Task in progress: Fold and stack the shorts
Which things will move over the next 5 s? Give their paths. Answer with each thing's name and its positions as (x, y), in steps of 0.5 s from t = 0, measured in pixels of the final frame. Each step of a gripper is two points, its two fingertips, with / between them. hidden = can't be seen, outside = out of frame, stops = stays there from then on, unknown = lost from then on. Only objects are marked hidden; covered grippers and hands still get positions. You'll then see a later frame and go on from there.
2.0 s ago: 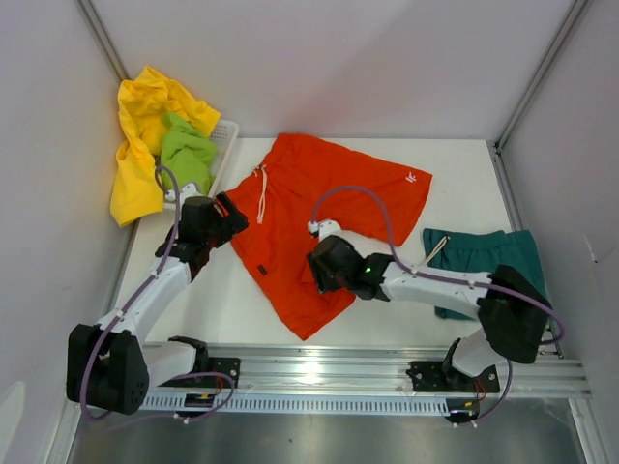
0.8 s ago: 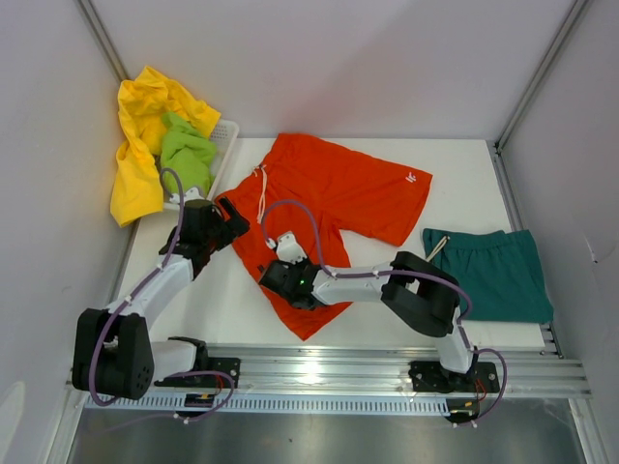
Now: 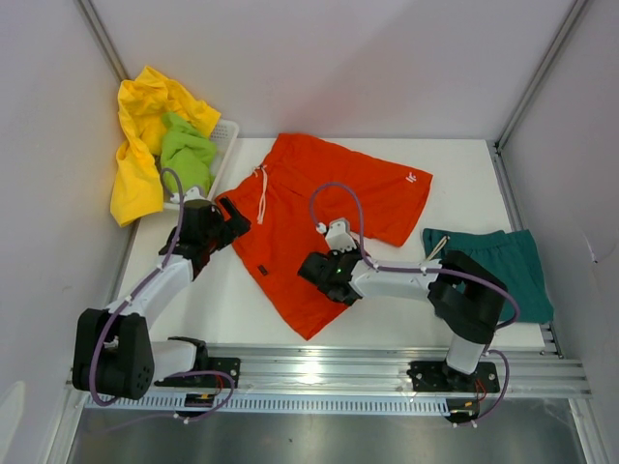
robot's left gripper: (223, 238)/(247, 222) (223, 240)/(248, 223) (222, 240)/(248, 224) (221, 242)/(247, 226) (207, 240)/(232, 222) (207, 240)/(231, 221) (209, 238)/(233, 220) (209, 238)/(233, 220) (203, 239)/(227, 221) (203, 245)/(226, 226) (203, 249)/(226, 230)
robot's right gripper: (369, 256)/(369, 256) (379, 253)/(402, 251) (388, 260)/(412, 258) (393, 247)/(423, 250) (375, 269)/(385, 269) (380, 272)/(389, 274) (372, 264)/(380, 266) (388, 252)/(395, 254) (379, 251)/(402, 252) (328, 315)/(345, 301) (315, 333)/(331, 317)

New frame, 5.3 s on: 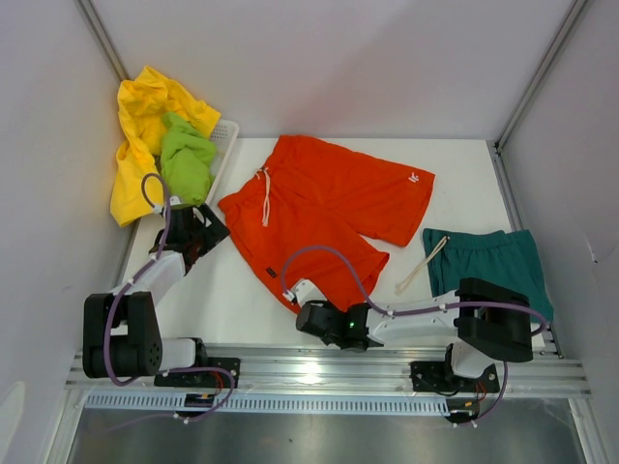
orange shorts: (322, 219) (326, 231) (330, 242) (328, 246) (322, 251) (320, 251) (319, 249) (317, 248) (315, 242) (298, 243) (295, 251)
robot's left gripper: (203, 249)/(226, 230) (203, 250)/(227, 231) (212, 246)/(231, 231) (220, 245)/(234, 232) (226, 238)/(226, 238) (199, 247)/(199, 247) (191, 216)/(191, 216) (203, 202)/(203, 202) (204, 187)/(204, 187) (175, 196)/(175, 196) (179, 200)/(179, 200)
robot's right gripper: (321, 326)/(326, 321) (325, 346)/(325, 346) (333, 367)/(333, 367) (332, 371)/(332, 371) (331, 373)/(331, 373) (305, 413)/(305, 413) (362, 291)/(362, 291) (397, 240)/(397, 240) (397, 232)/(397, 232) (353, 300)/(353, 300) (384, 240)/(384, 240)

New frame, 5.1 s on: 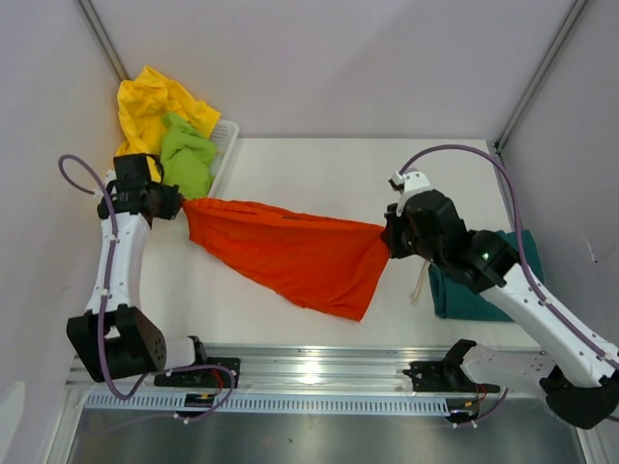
orange shorts: (295, 251) (295, 250) (295, 249) (295, 248) (295, 248) (295, 248) (295, 248) (307, 249) (329, 253) stops
robot's left gripper: (181, 201)/(181, 201) (197, 200)/(197, 200) (205, 194)/(205, 194) (198, 192)/(211, 163) (180, 198)/(198, 168) (177, 221)/(196, 192) (176, 221)/(197, 192) (176, 221)/(198, 192) (196, 230)/(220, 206) (214, 242)/(240, 224) (248, 214)/(265, 199)
robot's right gripper: (384, 235)/(384, 235) (388, 225)/(388, 225) (387, 222)/(387, 222) (383, 212)/(402, 213) (374, 246)/(398, 251) (367, 251)/(383, 259) (368, 251)/(380, 257) (381, 252)/(381, 252) (405, 254)/(424, 264) (355, 225)/(361, 226) (321, 229)/(321, 229)

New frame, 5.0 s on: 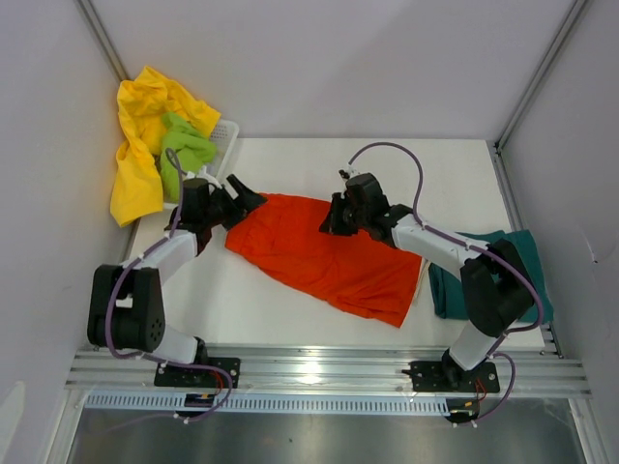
orange shorts: (331, 253) (334, 256) (332, 256) (332, 256) (333, 257) (339, 264) (345, 276) stops
robot's left gripper: (248, 213)/(265, 199) (265, 218)/(276, 204) (253, 194)/(270, 178) (214, 222)/(238, 203) (213, 254)/(237, 236) (217, 269)/(240, 251) (228, 281)/(251, 266) (221, 279)/(243, 260) (196, 267)/(216, 241) (186, 260)/(204, 232) (186, 261)/(205, 234)
robot's right gripper: (321, 229)/(321, 229) (325, 229)/(325, 229) (324, 227)/(325, 227) (289, 242)/(290, 242) (261, 243)/(262, 243) (271, 274)/(271, 274) (279, 295)/(282, 293) (277, 294)/(294, 280) (256, 317)/(267, 286) (253, 314)/(258, 287) (256, 296)/(256, 296)

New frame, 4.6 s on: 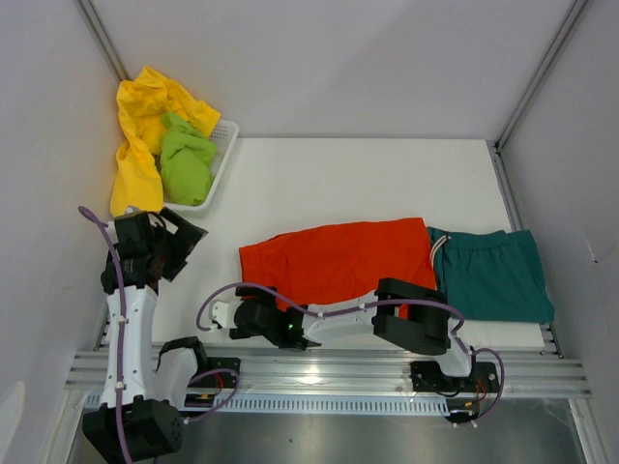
orange shorts: (345, 276) (349, 274) (354, 274) (356, 274) (356, 274) (356, 274) (356, 274) (353, 272) (340, 268) (321, 266) (314, 261)
robot's left gripper: (186, 260)/(204, 232) (187, 262)/(207, 235) (210, 285)/(228, 260) (240, 279)/(255, 256) (257, 277)/(270, 254) (263, 274)/(276, 251) (267, 266)/(278, 246) (274, 255)/(274, 255) (255, 244)/(255, 243) (237, 241)/(238, 241) (233, 239)/(234, 238)
robot's right gripper: (253, 314)/(257, 288) (258, 295)/(258, 295) (271, 290)/(271, 290) (271, 278)/(272, 278) (270, 279)/(271, 278) (270, 281)/(271, 280) (270, 281)/(271, 281) (267, 290)/(278, 278) (307, 253)/(309, 252) (301, 250)/(301, 250) (293, 232)/(293, 232)

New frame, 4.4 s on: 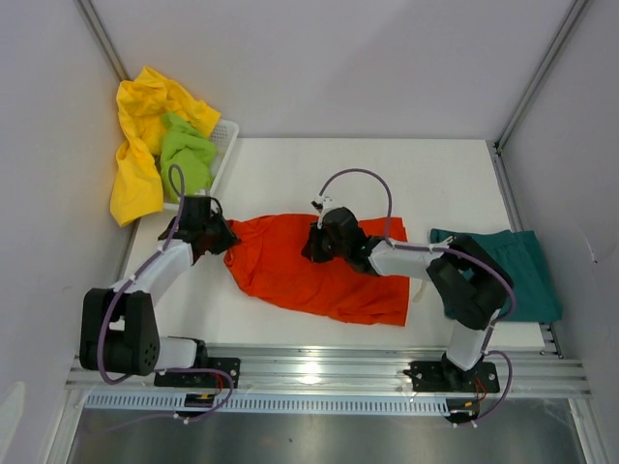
orange shorts: (322, 267) (314, 262) (307, 257) (301, 255) (295, 256) (289, 262) (290, 268) (293, 269) (297, 272) (312, 280) (325, 285)
robot's left gripper: (238, 242)/(238, 241) (234, 239)/(235, 238) (227, 224)/(228, 224) (226, 222)/(226, 222) (229, 205)/(230, 205) (234, 209)/(234, 209) (239, 211)/(240, 211) (246, 214)/(247, 214) (251, 217)/(252, 217) (280, 227)/(280, 226) (306, 235)/(307, 235)
robot's right gripper: (303, 252)/(303, 252) (294, 233)/(294, 233) (283, 233)/(283, 233) (295, 216)/(295, 216) (291, 223)/(291, 223) (282, 232)/(282, 232) (279, 230)/(279, 230) (271, 232)/(271, 232) (287, 223)/(287, 223) (341, 230)/(342, 230) (364, 265)/(364, 265)

